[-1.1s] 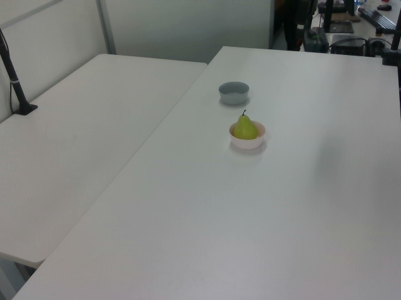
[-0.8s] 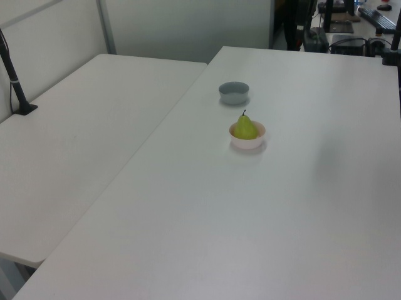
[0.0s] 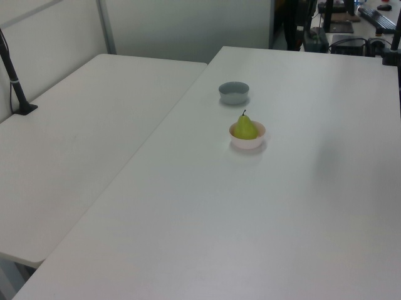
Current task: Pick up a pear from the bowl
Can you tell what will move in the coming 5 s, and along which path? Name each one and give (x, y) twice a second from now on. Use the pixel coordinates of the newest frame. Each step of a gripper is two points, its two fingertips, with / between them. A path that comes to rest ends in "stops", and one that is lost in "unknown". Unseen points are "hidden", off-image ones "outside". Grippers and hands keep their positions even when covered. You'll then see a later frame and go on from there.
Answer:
green pear: (245, 129) (245, 129) (245, 129) (245, 129) (245, 129) (245, 129) (244, 127) (247, 107) (264, 83) (285, 67) (293, 61)
black robot gripper: (299, 39)/(299, 32) (299, 50)/(298, 41) (280, 70)/(281, 60) (258, 101)/(260, 91) (249, 123)/(252, 112) (245, 133)/(247, 122) (244, 130)/(246, 121) (247, 109)/(249, 101) (264, 85)/(266, 77) (285, 68)/(286, 61) (293, 61)/(293, 55)

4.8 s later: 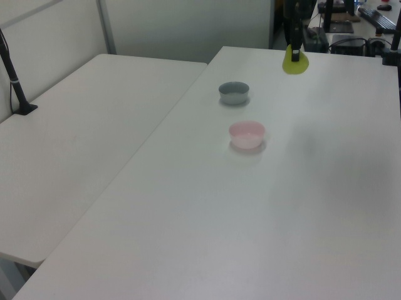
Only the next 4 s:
green pear: (295, 61) (288, 61) (275, 83) (269, 97) stops
black robot gripper: (295, 61)/(295, 54) (288, 62)/(290, 56) (275, 85)/(277, 79) (269, 99)/(272, 92) (270, 91)/(275, 83) (284, 52)/(291, 45) (296, 39)/(299, 31) (288, 43)/(296, 36) (290, 45)/(297, 39)

